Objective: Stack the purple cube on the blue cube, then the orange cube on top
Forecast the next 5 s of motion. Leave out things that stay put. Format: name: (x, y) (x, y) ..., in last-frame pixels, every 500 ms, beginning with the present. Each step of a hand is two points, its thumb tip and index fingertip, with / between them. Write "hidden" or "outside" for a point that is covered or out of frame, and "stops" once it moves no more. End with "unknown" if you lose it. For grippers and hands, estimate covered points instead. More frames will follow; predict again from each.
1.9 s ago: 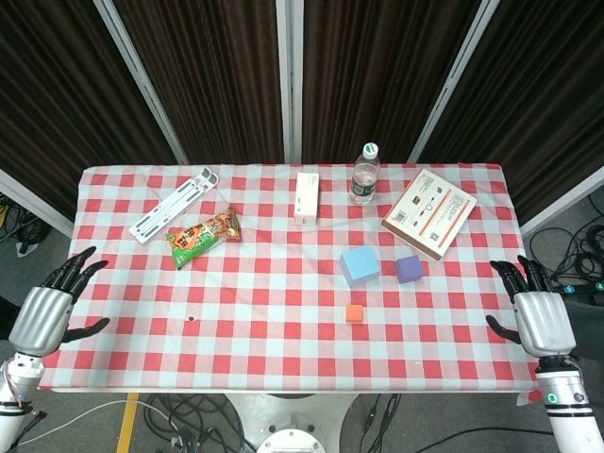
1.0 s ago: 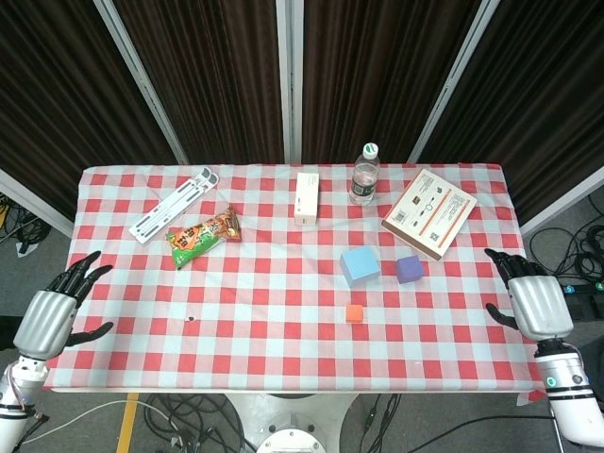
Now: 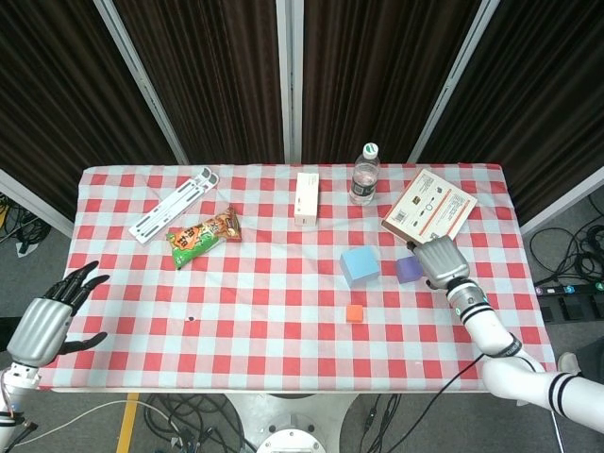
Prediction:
purple cube: (409, 269) (409, 269) (408, 270) (408, 265) (392, 249) (371, 254) (365, 259) (365, 259) (365, 259) hidden (366, 259)
left robot hand: (107, 334)/(109, 277) (103, 332)/(104, 275) (101, 331)/(102, 274) (101, 331)/(102, 274) (99, 329)/(99, 271) (94, 328)/(93, 270) stops
right robot hand: (427, 282)/(410, 248) (419, 284)/(403, 251) (415, 282)/(401, 254) (416, 277)/(402, 250) (401, 262)/(386, 233) (381, 267)/(365, 238) (374, 272)/(359, 243) (374, 273)/(359, 243) (369, 269)/(350, 232) (363, 280)/(344, 250) (370, 314)/(349, 291)

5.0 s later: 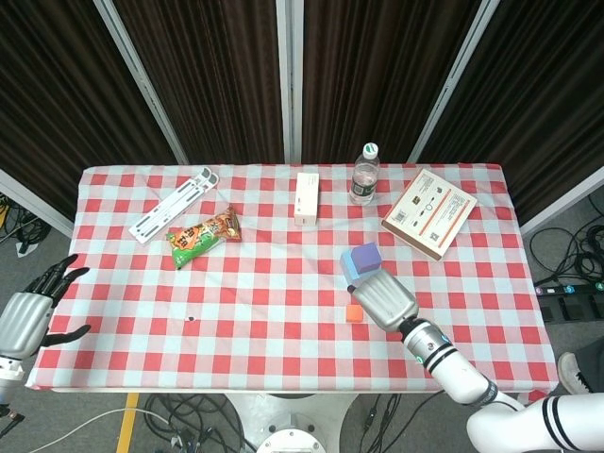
orange cube: (354, 313) (354, 313) (354, 313) (354, 313) (354, 313) (354, 313) (354, 313) (354, 313) (353, 312) (356, 283) (359, 258)
left robot hand: (91, 327)/(89, 269) (85, 327)/(81, 270) (79, 327)/(74, 269) (76, 329)/(70, 271) (74, 329)/(68, 272) (73, 329)/(67, 272) (73, 328)/(67, 271) (74, 329)/(67, 271) (74, 329)/(69, 272) (76, 328)/(71, 270) (77, 327)/(74, 270)
right robot hand: (370, 314)/(349, 291) (369, 318)/(355, 293) (366, 320)/(356, 293) (363, 321)/(352, 295) (360, 322)/(347, 296) (358, 322)/(347, 300) (357, 323)/(347, 302) (357, 323)/(347, 303) (356, 322)/(346, 301) (362, 296)/(351, 270) (365, 274)/(353, 243)

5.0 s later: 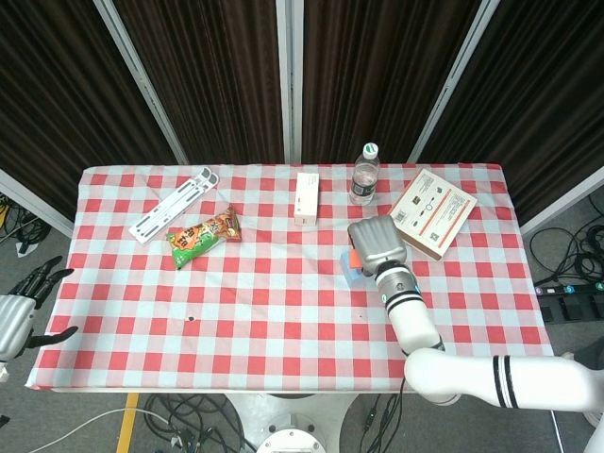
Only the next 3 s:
orange cube: (359, 258) (371, 249) stops
left robot hand: (77, 327)/(74, 270) (80, 328)/(76, 271) (81, 329)/(78, 272) (80, 328)/(76, 271) (79, 328)/(76, 270) (81, 327)/(78, 269) (86, 323)/(85, 265)
right robot hand: (365, 274)/(353, 243) (380, 261)/(364, 236) (384, 263)/(368, 240) (382, 262)/(365, 236) (380, 262)/(361, 227) (401, 257)/(385, 217) (478, 269)/(470, 220)

